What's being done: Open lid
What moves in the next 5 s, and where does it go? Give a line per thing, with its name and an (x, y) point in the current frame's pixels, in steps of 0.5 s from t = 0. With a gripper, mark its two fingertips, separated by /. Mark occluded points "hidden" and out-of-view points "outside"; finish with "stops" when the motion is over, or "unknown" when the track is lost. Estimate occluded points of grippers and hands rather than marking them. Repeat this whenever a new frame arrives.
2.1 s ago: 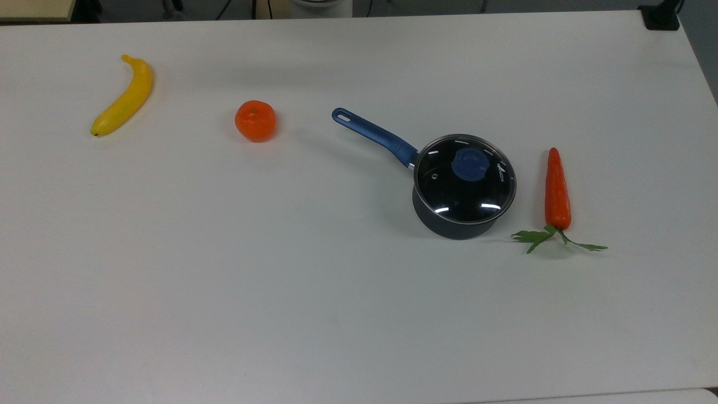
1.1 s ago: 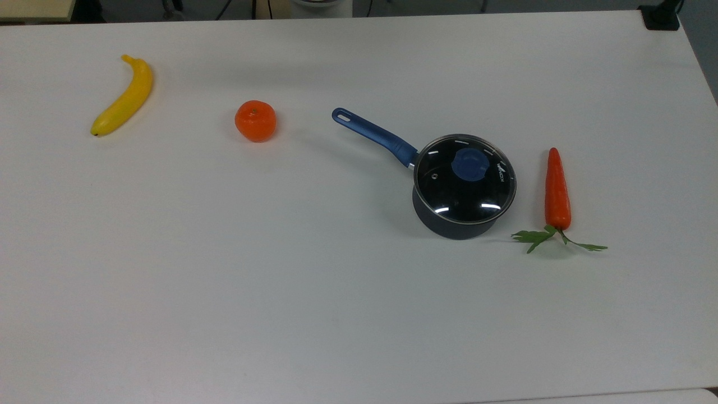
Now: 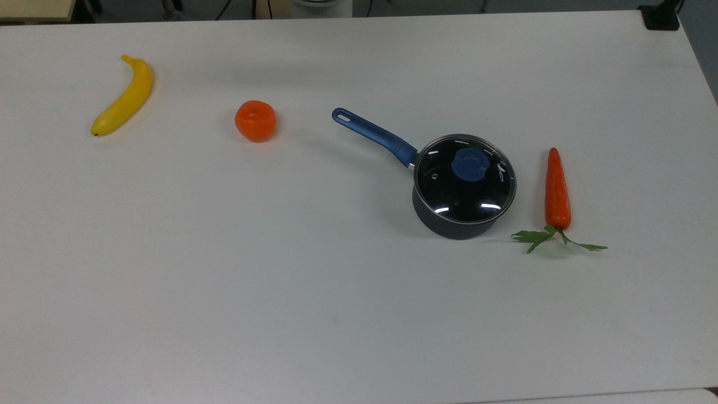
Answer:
black robot gripper: outside outside outside outside outside outside outside (296, 83)/(360, 88) (365, 129)/(427, 137) (416, 148)/(479, 154) (434, 162)/(495, 172)

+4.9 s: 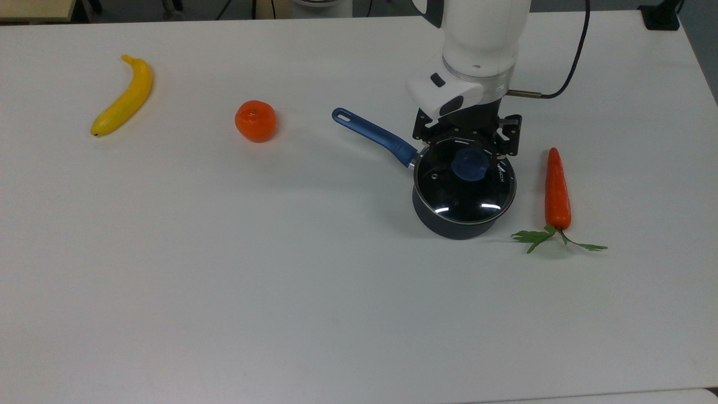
glass lid with blue knob: (466, 177) (466, 177) (466, 177) (466, 178) (468, 180) (467, 176) (445, 166) (343, 169) (271, 181) (270, 200) (269, 209)
black robot gripper: (432, 160)/(494, 171) (441, 167)/(502, 179) (443, 169)/(502, 181) (452, 171)/(498, 179) (455, 172)/(494, 178) (455, 166)/(493, 173) (430, 150)/(468, 160) (324, 151)/(358, 166) (249, 167)/(281, 183) (248, 188)/(278, 204) (246, 196)/(278, 214)

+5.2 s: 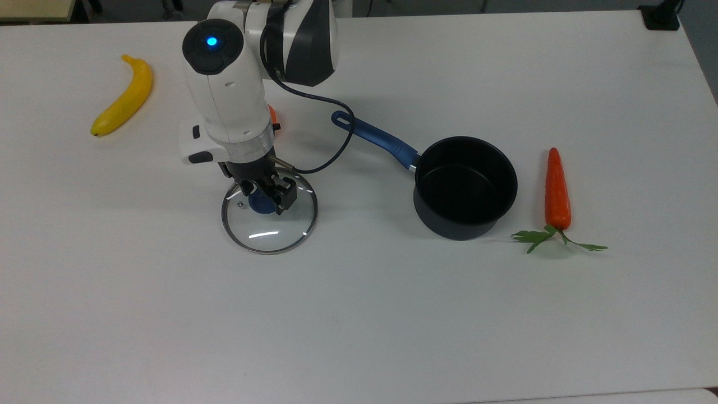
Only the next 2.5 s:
black robot gripper: (245, 195)/(279, 214) (230, 165)/(276, 189) (215, 88)/(273, 108) outside outside outside

